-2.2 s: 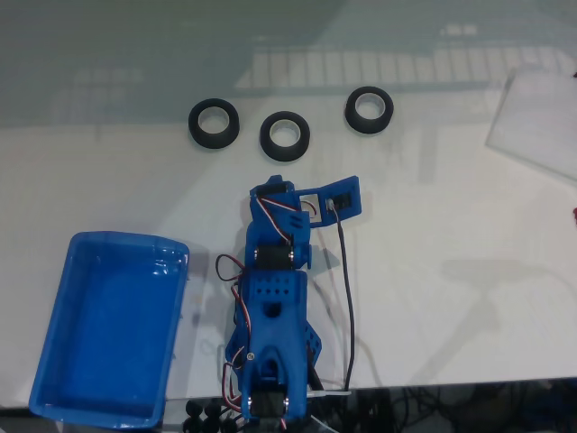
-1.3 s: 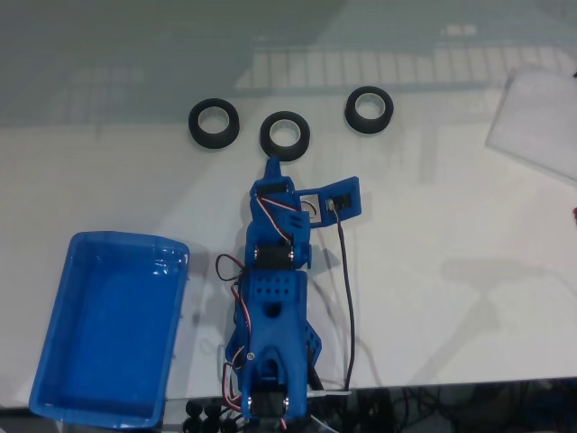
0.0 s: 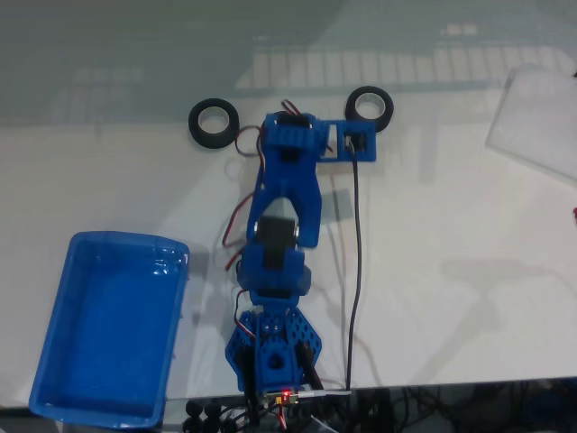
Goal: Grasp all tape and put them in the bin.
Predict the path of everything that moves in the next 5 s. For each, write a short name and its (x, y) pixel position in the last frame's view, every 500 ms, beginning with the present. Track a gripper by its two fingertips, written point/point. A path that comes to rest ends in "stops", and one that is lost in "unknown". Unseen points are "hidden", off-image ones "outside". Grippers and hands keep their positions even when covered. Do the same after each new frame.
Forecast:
black tape roll: (285, 136) hidden hidden (182, 170) (81, 275) (96, 325) (123, 353) (122, 360) (114, 361) (106, 362) (105, 362)
gripper: (296, 153)/(298, 128) (289, 163)/(288, 143) (288, 157)/(288, 152) (172, 170)/(169, 164) (96, 303)/(89, 301) (111, 321)/(100, 319) (107, 320)/(66, 309) (150, 216)/(128, 186) (222, 160)/(217, 128) (221, 154)/(216, 126) (224, 151)/(221, 129)

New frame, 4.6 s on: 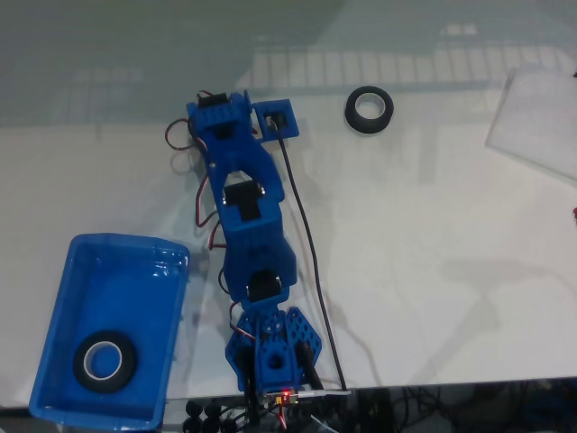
black tape roll: (214, 124) (218, 125) (202, 154) (155, 224) (107, 293) (107, 298) (106, 303) stops
gripper: (220, 152)/(216, 125) (226, 150)/(224, 134) (227, 148)/(226, 143) (148, 204)/(143, 200) (133, 300)/(127, 298) (125, 302)/(78, 290) (124, 269)/(76, 246) (175, 165)/(152, 121) (274, 120)/(295, 75) (321, 121)/(355, 89) (338, 130)/(369, 106)

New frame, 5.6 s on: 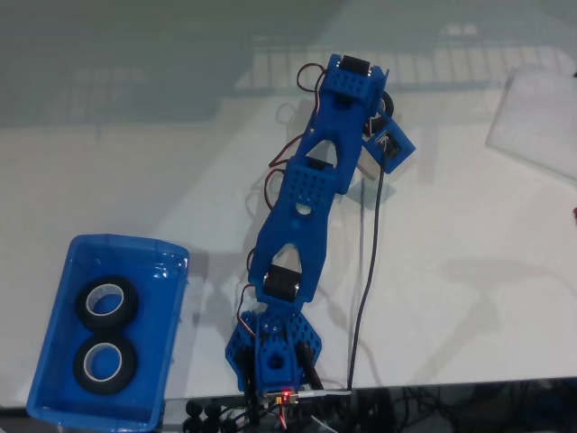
black tape roll: (369, 110) (367, 112) (359, 115) hidden (103, 244) (104, 283) (104, 323) (104, 333) stops
gripper: (343, 129)/(369, 110) (349, 126)/(352, 123) (347, 127)/(351, 124) (280, 129)/(282, 125) (155, 211)/(152, 207) (116, 303)/(111, 301) (128, 317)/(105, 313) (122, 302)/(51, 284) (196, 152)/(163, 98) (273, 155)/(264, 104) (285, 170)/(281, 138)

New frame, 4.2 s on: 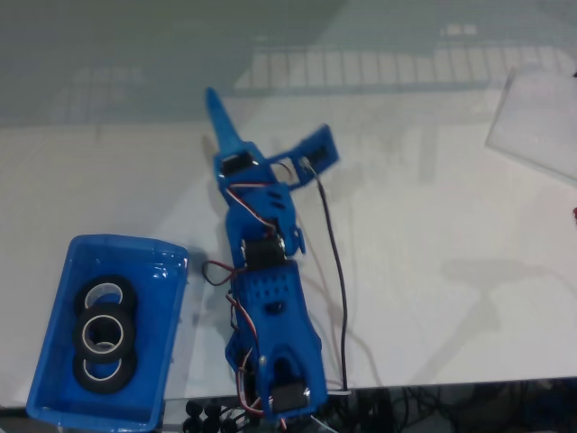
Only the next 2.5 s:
gripper: (239, 140)/(222, 87) (285, 167)/(278, 119) (285, 175)/(284, 170) (285, 176)/(285, 176) stops

